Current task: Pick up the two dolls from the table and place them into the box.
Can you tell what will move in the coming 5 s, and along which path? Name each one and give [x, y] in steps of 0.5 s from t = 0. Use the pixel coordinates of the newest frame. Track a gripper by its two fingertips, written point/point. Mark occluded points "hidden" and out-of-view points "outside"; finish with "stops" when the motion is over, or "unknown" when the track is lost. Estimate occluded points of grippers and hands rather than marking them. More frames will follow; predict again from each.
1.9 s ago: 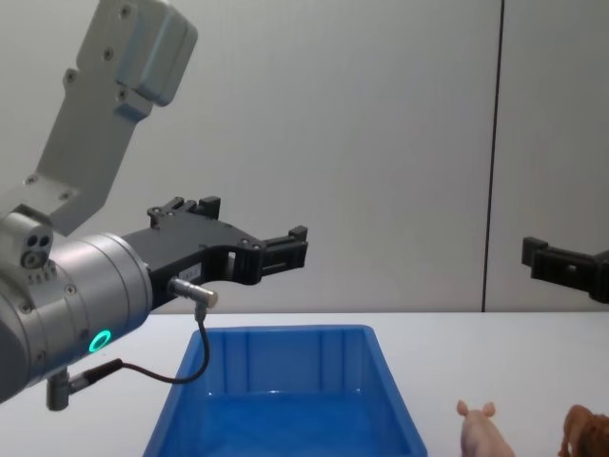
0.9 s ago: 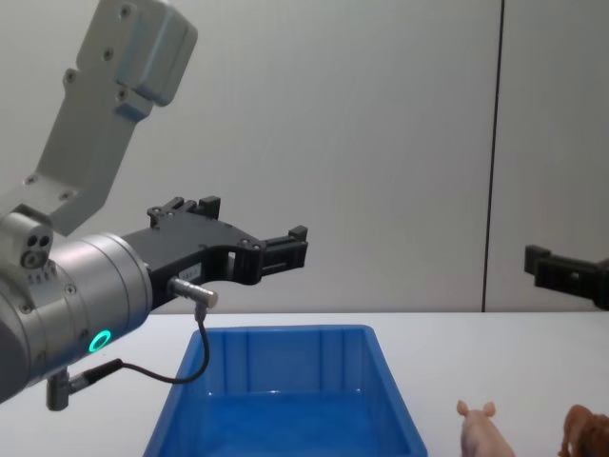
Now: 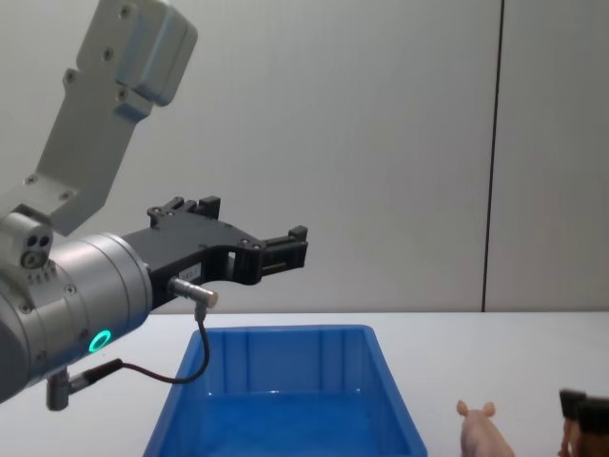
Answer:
brown toy lion: [590, 443] [590, 443] [588, 434] [572, 374] [503, 306] [413, 347] [321, 415] [266, 455] stops
right gripper: [567, 403]/[607, 367] [572, 455]/[607, 423] [578, 447]/[607, 427] [560, 387]/[599, 371] [493, 319]/[537, 302] [427, 317]/[478, 294] [365, 331]/[422, 301] [352, 352]/[415, 316] [415, 384]/[481, 346] [454, 424]/[523, 388] [465, 455]/[522, 436]

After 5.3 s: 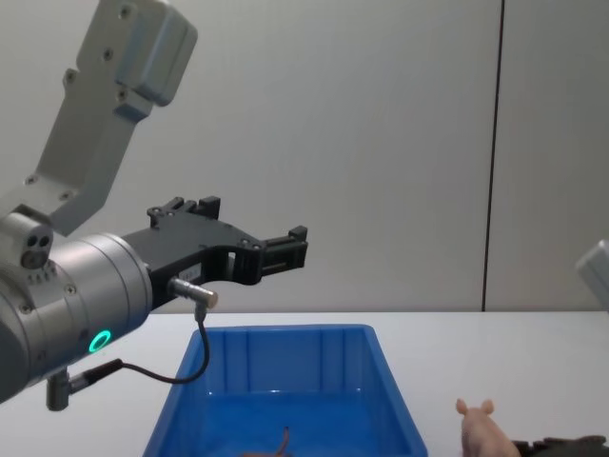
brown toy lion: [266, 455] [266, 455] [266, 455] [255, 455] [246, 454] stops
pink toy pig: [486, 440] [487, 416] [463, 334] [364, 390] [285, 435] [289, 441] stops
left gripper: [211, 207]/[300, 237] [211, 207]/[300, 237] [211, 207]/[300, 237] [211, 207]/[300, 237] [211, 207]/[300, 237] [211, 207]/[300, 237] [204, 211]/[293, 242] [154, 241]/[245, 274] [59, 316]/[158, 347] [1, 395]/[97, 423] outside
right gripper: [478, 455]/[516, 451] [478, 439]/[523, 425] [452, 354]/[503, 340] [373, 341]/[428, 320] [317, 332]/[375, 304] [359, 342]/[422, 303] [425, 350]/[486, 310] [449, 353]/[509, 312] [456, 354]/[515, 313] stops

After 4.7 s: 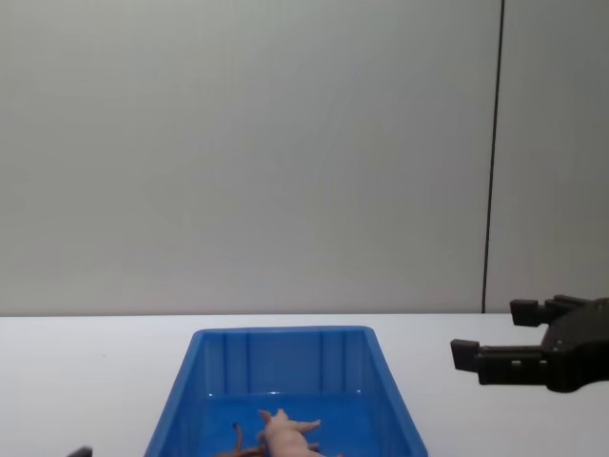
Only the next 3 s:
round blue toy: hidden hidden hidden hidden [126, 390] [171, 411] [215, 431]
left gripper: [0, 430]/[85, 455] outside outside outside [112, 360]/[169, 381] [172, 313]/[240, 346] [232, 266]/[310, 311]

